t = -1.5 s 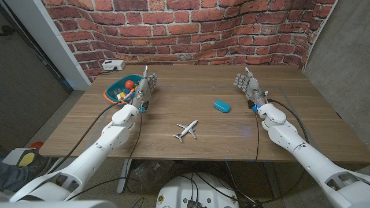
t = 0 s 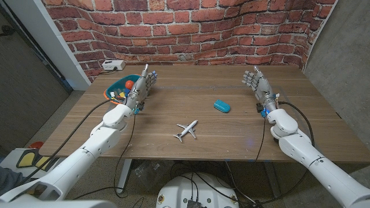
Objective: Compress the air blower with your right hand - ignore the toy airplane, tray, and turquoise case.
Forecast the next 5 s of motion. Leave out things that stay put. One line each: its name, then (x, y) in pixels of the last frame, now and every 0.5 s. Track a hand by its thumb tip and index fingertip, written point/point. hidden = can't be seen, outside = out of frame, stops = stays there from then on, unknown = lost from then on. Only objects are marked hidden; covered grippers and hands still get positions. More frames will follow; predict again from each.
left robot hand: (147, 65)/(155, 72) (149, 65)/(157, 73) (151, 66)/(158, 73) (153, 67)/(160, 73) (156, 67)/(162, 74) (159, 68)/(164, 74) (160, 68)/(166, 74) (161, 68)/(167, 75) (164, 69)/(169, 76) (168, 68)/(172, 75) (171, 68)/(174, 75)
right robot hand: (255, 66)/(246, 72) (261, 69)/(251, 74) (267, 71)/(256, 75) (272, 73)/(261, 77) (279, 78)/(267, 82) (286, 83)/(273, 87) (293, 89)/(280, 92) (300, 96)/(286, 98) (303, 102)/(289, 103) (304, 107)/(292, 108) (298, 110)/(293, 113)

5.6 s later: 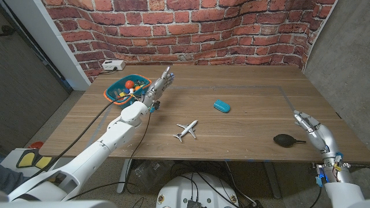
right robot hand: (295, 112)/(295, 116) (289, 117)/(294, 114) (284, 122)/(292, 113) (279, 125)/(288, 114) (277, 131)/(286, 119) (278, 136)/(285, 121) (281, 141)/(285, 122) (283, 144)/(284, 124) (284, 145)/(283, 126) (285, 145)/(282, 128) (285, 145)/(281, 130)

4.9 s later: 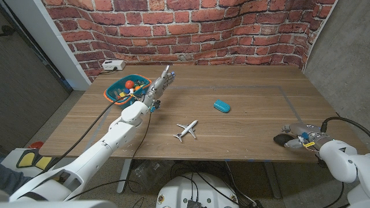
black rubber air blower: (287, 140) (287, 141) (287, 141) (286, 141) (287, 137) (289, 131) (291, 125) (296, 118) (299, 112) (302, 109) (303, 107)
left robot hand: (168, 66)/(173, 72) (168, 66)/(173, 72) (168, 66)/(173, 73) (169, 66)/(173, 73) (169, 65)/(174, 72) (169, 65)/(174, 72) (170, 63)/(175, 70) (171, 60)/(175, 68) (172, 58)/(177, 65) (174, 56)/(179, 63) (176, 54)/(180, 61)
right robot hand: (285, 145)/(282, 129) (284, 145)/(280, 132) (283, 145)/(280, 132) (282, 145)/(280, 132) (284, 140)/(282, 128) (286, 134)/(284, 123) (288, 128)/(287, 117) (291, 121)/(291, 110) (295, 115)/(294, 105) (299, 112)/(296, 102) (301, 110)/(298, 100)

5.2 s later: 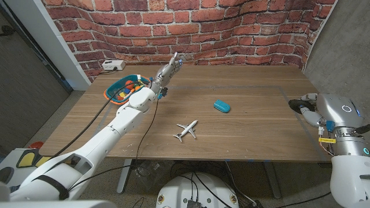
black rubber air blower: (304, 107) (303, 107) (302, 109) (301, 110) (300, 110) (299, 111) (298, 111) (298, 117) (296, 123) (293, 130) (291, 135)
right robot hand: (301, 109)/(299, 100) (301, 108)/(299, 99) (299, 110)/(298, 102) (297, 111)/(299, 101) (295, 112)/(298, 101) (293, 112)/(297, 102) (291, 113)/(297, 102) (291, 118)/(297, 108) (290, 124)/(296, 114) (288, 130)/(293, 120) (285, 135)/(290, 126)

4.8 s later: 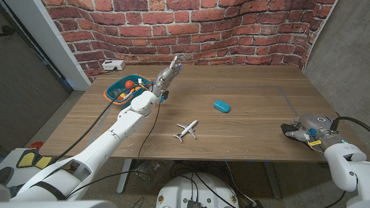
black rubber air blower: (292, 133) (290, 137) (288, 138) stops
right robot hand: (286, 134)/(291, 124) (283, 137)/(288, 128) (281, 138)/(287, 129) (279, 139)/(286, 130) (279, 140)/(287, 129) (279, 139)/(290, 124) (277, 126)/(291, 115) (274, 113)/(288, 104) (271, 98)/(279, 94) (266, 82)/(269, 84) (261, 69)/(258, 72)

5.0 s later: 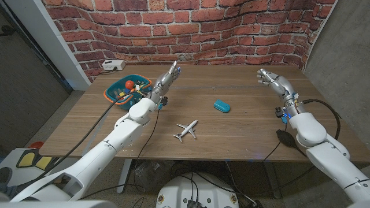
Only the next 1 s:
left robot hand: (176, 61)/(179, 68) (168, 62)/(173, 69) (161, 65)/(166, 72)
right robot hand: (261, 69)/(258, 72) (256, 65)/(249, 69) (255, 64)/(246, 68)

